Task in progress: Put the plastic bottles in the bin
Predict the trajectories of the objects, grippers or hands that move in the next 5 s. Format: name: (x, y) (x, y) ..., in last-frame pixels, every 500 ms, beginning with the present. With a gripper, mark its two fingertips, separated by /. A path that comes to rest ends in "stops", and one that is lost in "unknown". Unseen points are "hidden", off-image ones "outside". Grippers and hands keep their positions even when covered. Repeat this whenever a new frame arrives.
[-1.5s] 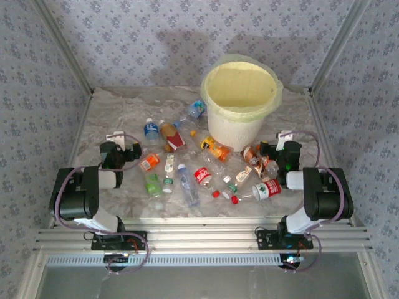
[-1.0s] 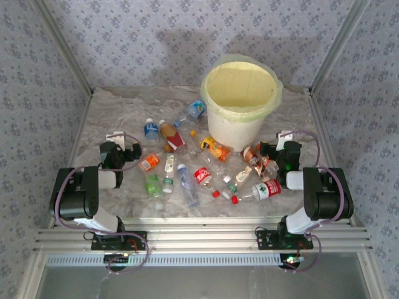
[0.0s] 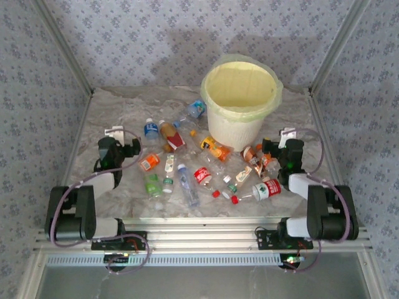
clear bottle with orange cap and label: (267, 161) (267, 161) (267, 161) (267, 161) (267, 161) (267, 161) (267, 161) (269, 161) (271, 159) (271, 156) (274, 154)
robot's left gripper: (114, 139)/(135, 138) (140, 129)/(162, 130) (154, 133)/(173, 139) (171, 134)/(188, 143) (179, 144)/(195, 156) (180, 146)/(195, 158) stops
robot's right gripper: (270, 136)/(292, 138) (266, 139)/(288, 145) (263, 155)/(285, 163) (262, 163)/(281, 170) (266, 175)/(284, 188) (268, 172)/(285, 185) (265, 158)/(285, 166) (266, 157)/(285, 163) (268, 152)/(288, 158) (265, 150)/(284, 154) (269, 153)/(284, 157)

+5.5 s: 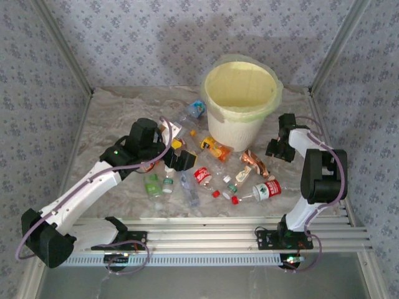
clear bottle with orange cap and label: (278, 153) (287, 142) hidden (277, 84) (254, 74) (244, 82) hidden hidden hidden hidden hidden
robot's left gripper: (181, 145)/(196, 157) (185, 129)/(201, 141) (186, 108)/(202, 122) (187, 126)/(202, 141) (183, 125)/(199, 142) (183, 126)/(199, 142) (183, 127)/(199, 143) (184, 128)/(199, 143) (184, 128)/(199, 144) (185, 130)/(199, 147) (190, 137)/(202, 156)
robot's right gripper: (272, 152)/(284, 156) (282, 140)/(293, 145) (292, 113)/(304, 119) (273, 88)/(287, 90) (247, 74)/(260, 74) (235, 91)/(246, 90) (235, 100)/(246, 100) (232, 103)/(248, 104) (234, 94)/(253, 95) (250, 97)/(272, 98) (257, 143)/(277, 146)

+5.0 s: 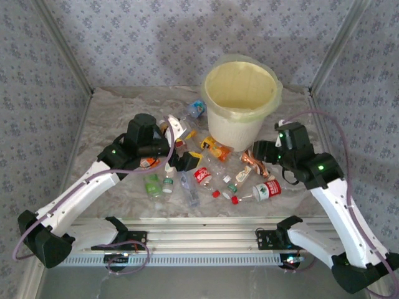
clear bottle with white and green label: (239, 180) (239, 180) (239, 180) (239, 180) (238, 180) (238, 178) (241, 172) (244, 158) (244, 126) (241, 98) (240, 94)
robot's left gripper: (190, 137)/(202, 156) (193, 139)/(204, 158) (192, 139)/(204, 158) (192, 139)/(204, 158) (192, 138)/(204, 158) (192, 138)/(204, 158) (192, 139)/(204, 157) (195, 135)/(206, 152) (186, 129)/(200, 146) (179, 125)/(196, 143) (181, 128)/(197, 147)
robot's right gripper: (258, 142)/(277, 145) (245, 159)/(262, 166) (240, 161)/(256, 171) (237, 163)/(252, 173) (237, 164)/(250, 173) (236, 159)/(246, 166) (237, 150)/(247, 155) (242, 139)/(254, 141) (241, 103)/(254, 104) (238, 64)/(251, 65) (236, 57)/(248, 59)

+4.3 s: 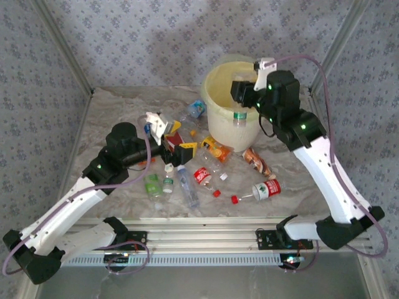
clear bottle with white and green label: (241, 100) (241, 96) (240, 92) (239, 89) hidden hidden hidden hidden hidden hidden hidden
robot's left gripper: (180, 125)/(196, 143) (181, 127)/(197, 145) (182, 131)/(198, 149) (185, 133)/(200, 151) (187, 134)/(201, 152) (187, 134)/(201, 153) (187, 134)/(201, 153) stops
robot's right gripper: (237, 77)/(251, 78) (239, 53)/(251, 55) (233, 72)/(244, 74) (232, 90)/(242, 91) (229, 96)/(244, 97) (229, 90)/(246, 92) (234, 80)/(254, 78) (240, 125)/(262, 120) (248, 150)/(267, 150) (248, 150)/(266, 153) (248, 154)/(265, 156)

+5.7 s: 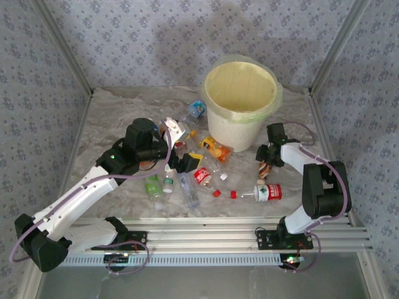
brown coffee bottle: (266, 166) (278, 158) (293, 129) (271, 89) (241, 85) (239, 90) (238, 96) (237, 99) hidden hidden hidden
robot's left gripper: (189, 137)/(202, 156) (189, 137)/(202, 156) (180, 128)/(196, 147) (174, 124)/(191, 140) (175, 126)/(191, 144) (178, 128)/(193, 145) (179, 129)/(195, 147) (181, 130)/(196, 148) (183, 132)/(196, 151) (196, 141)/(205, 163) (202, 150)/(209, 172)
robot's right gripper: (262, 154)/(274, 158) (278, 141)/(289, 147) (296, 109)/(308, 116) (269, 69)/(284, 72) (236, 69)/(249, 68) (231, 90)/(243, 90) (229, 101)/(242, 102) (228, 98)/(245, 98) (234, 85)/(253, 86) (255, 87)/(277, 90) (269, 143)/(291, 152)

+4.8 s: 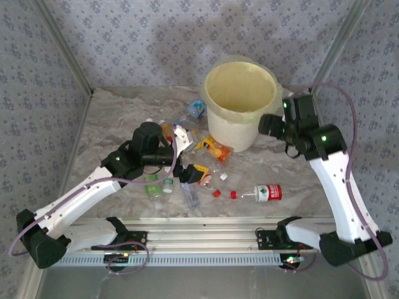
water bottle with red cap and red-white label: (266, 193) (266, 193) (265, 193) (264, 191) (263, 188) (263, 178) (275, 152) (277, 113) (263, 78) (231, 73) (224, 89)
robot's left gripper: (200, 147)/(208, 169) (202, 149)/(210, 172) (201, 148)/(209, 171) (200, 148)/(209, 171) (200, 148)/(208, 171) (198, 146)/(207, 168) (190, 138)/(201, 157) (187, 132)/(199, 151) (181, 127)/(196, 144) stops
robot's right gripper: (266, 118)/(289, 124) (270, 164)/(291, 177) (268, 181)/(286, 198) (260, 177)/(275, 195) (257, 174)/(271, 191) (259, 170)/(268, 180) (273, 141)/(283, 150) (287, 96)/(299, 103) (265, 55)/(280, 59) (225, 57)/(239, 55) (216, 80)/(228, 78)

